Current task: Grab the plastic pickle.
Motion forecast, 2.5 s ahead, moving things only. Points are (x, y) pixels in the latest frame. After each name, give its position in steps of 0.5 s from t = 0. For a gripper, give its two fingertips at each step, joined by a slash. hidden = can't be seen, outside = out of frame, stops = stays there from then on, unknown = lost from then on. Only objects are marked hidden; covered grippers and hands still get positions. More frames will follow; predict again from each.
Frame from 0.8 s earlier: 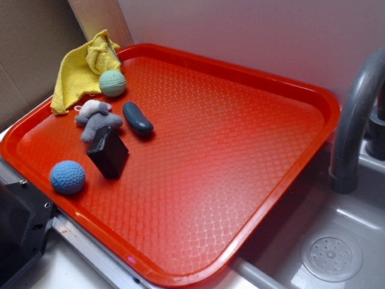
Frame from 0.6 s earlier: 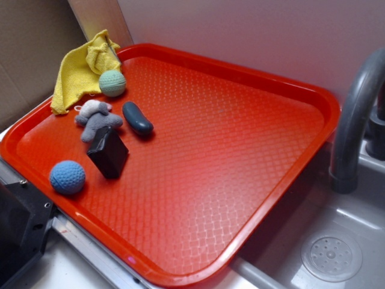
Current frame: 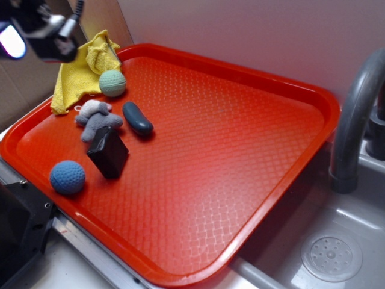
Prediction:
dark green plastic pickle: (137, 119) (137, 119) (137, 119) (119, 85) (100, 52) (85, 26)
gray plush animal: (97, 120) (97, 120) (96, 119) (96, 116) (97, 113) (97, 111)
robot's right gripper: (33, 48)/(74, 47) (109, 98)/(152, 87) (134, 128)/(173, 116) (134, 115)/(160, 114) (118, 59)/(139, 68) (91, 21)/(100, 27)

